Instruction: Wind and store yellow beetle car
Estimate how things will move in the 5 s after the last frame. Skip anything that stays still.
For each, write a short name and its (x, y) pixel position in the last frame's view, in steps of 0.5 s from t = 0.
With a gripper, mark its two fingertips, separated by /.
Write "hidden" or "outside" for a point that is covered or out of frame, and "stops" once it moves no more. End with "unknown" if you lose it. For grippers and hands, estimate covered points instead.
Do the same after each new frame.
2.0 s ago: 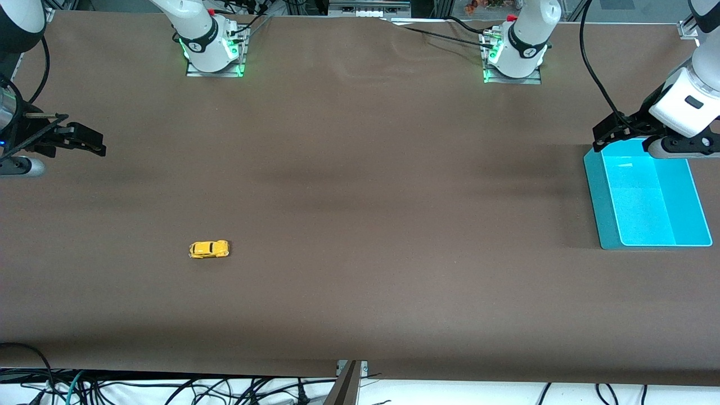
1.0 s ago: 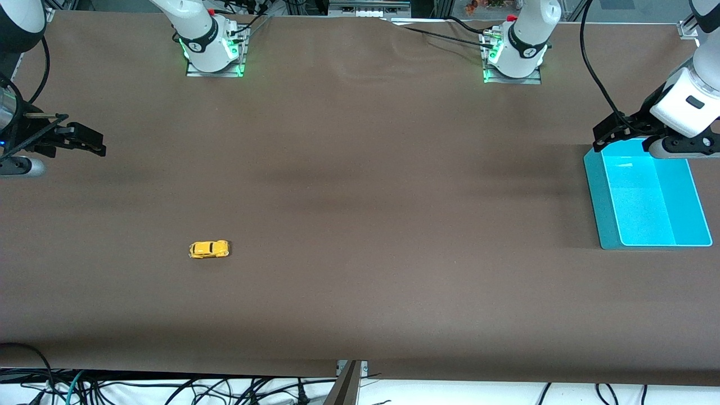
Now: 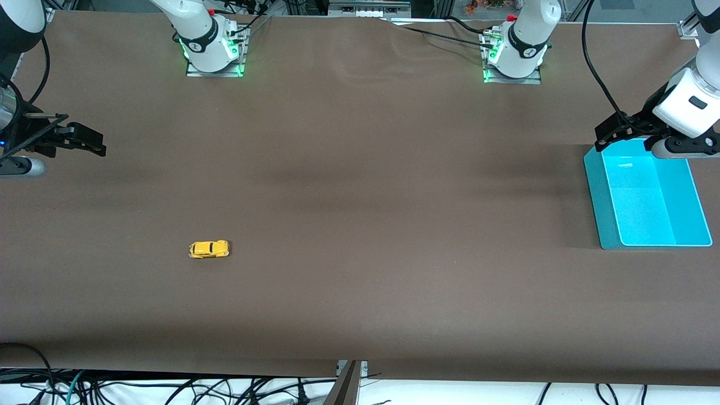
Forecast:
robot's right gripper: (57, 153)/(102, 152) (57, 153)/(102, 152) (57, 153)/(102, 152) (57, 153)/(102, 152) (79, 154)/(123, 151) (112, 161)/(153, 154) (144, 202)/(175, 182) (169, 233)/(189, 204) (187, 245)/(198, 215) (197, 252)/(202, 222) (200, 258)/(204, 229)

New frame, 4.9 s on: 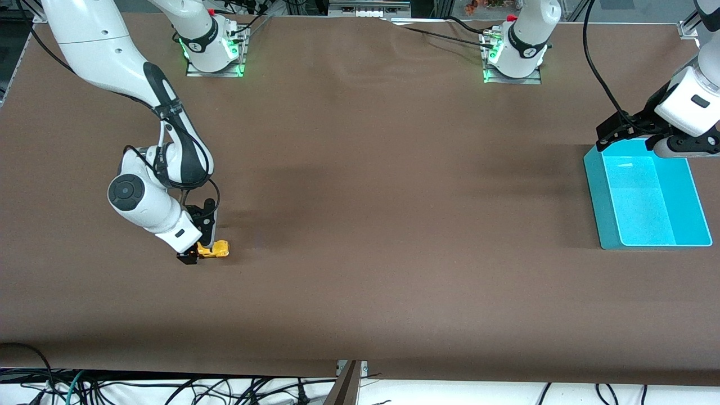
yellow beetle toy car: (209, 249) (209, 249) (209, 249) (209, 249) (211, 249) (211, 249) (210, 249) (209, 250) (198, 250) (184, 251) (175, 251)
robot's right gripper: (200, 257)/(204, 228) (202, 260)/(205, 231) (202, 261)/(205, 234) (207, 256)/(209, 241) (208, 255)/(209, 242) (210, 255)/(212, 242) (210, 255)/(213, 242) (206, 255)/(208, 243) (197, 256)/(198, 243) (181, 256)/(183, 244) (171, 256)/(173, 244)

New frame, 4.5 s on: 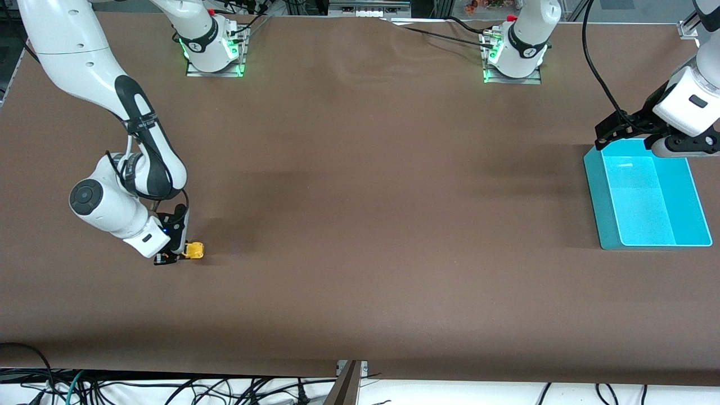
yellow beetle toy car: (184, 251) (175, 251) (166, 251) (167, 250) (203, 250) (344, 248) (482, 246) (529, 245) (552, 245) (576, 245) (582, 245)
robot's right gripper: (181, 256)/(183, 244) (171, 256)/(174, 244) (161, 256)/(164, 243) (158, 257)/(161, 241) (157, 269)/(161, 239) (135, 269)/(146, 235) (105, 236)/(135, 205) (113, 210)/(149, 191) (122, 190)/(161, 182) (105, 181)/(146, 174) (79, 181)/(122, 177)

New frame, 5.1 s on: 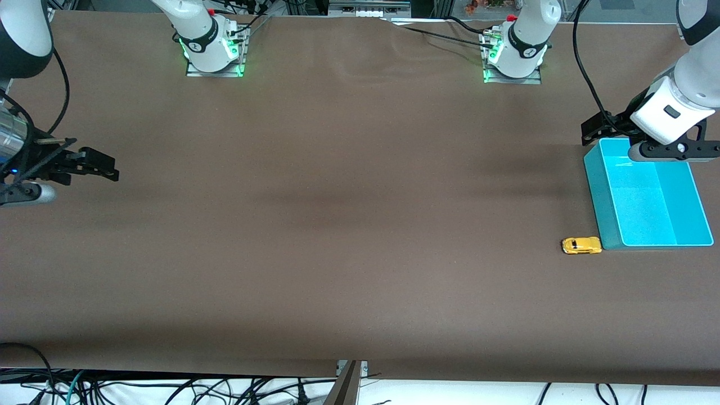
robot's left gripper: (585, 141)/(628, 141) (577, 147)/(619, 148) (575, 165)/(615, 168) (557, 176)/(590, 189) (567, 184)/(586, 211) (571, 204)/(581, 233) (581, 214)/(591, 244) (578, 220)/(587, 249) (578, 224)/(587, 251) (580, 233)/(585, 247) (586, 237)/(591, 252)
robot's right gripper: (71, 180)/(115, 177) (59, 166)/(104, 167) (62, 154)/(106, 155) stops

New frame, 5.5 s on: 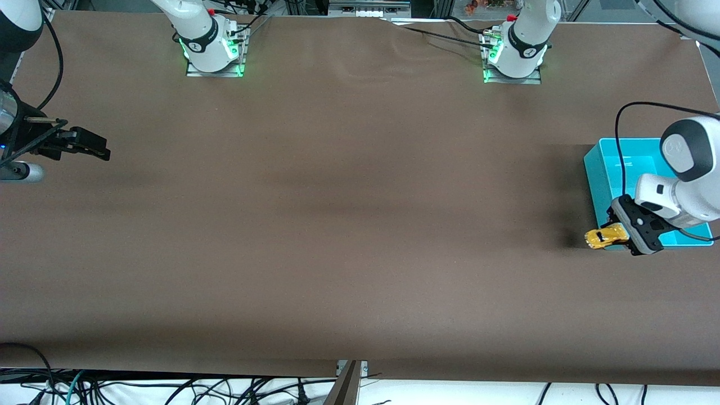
yellow beetle toy car: (605, 236) (614, 212) (624, 189) (626, 175) (623, 172) stops
robot's left gripper: (605, 226)/(614, 242) (623, 201)/(632, 216) (636, 175)/(640, 190) (630, 165)/(634, 179) (625, 166)/(629, 179) (619, 164)/(622, 178) (621, 161)/(627, 184) (642, 175)/(651, 205) (633, 158)/(650, 190) (605, 142)/(636, 166) (579, 146)/(617, 157)

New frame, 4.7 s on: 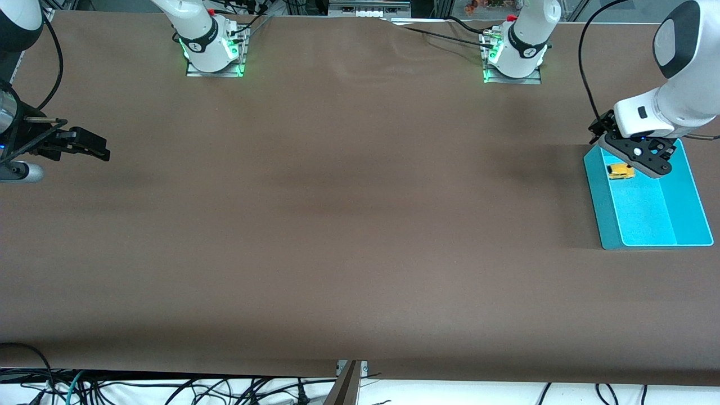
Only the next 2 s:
robot's left gripper: (595, 141)/(629, 162) (569, 147)/(607, 151) (577, 147)/(618, 154) (579, 150)/(620, 153) (575, 146)/(615, 148)

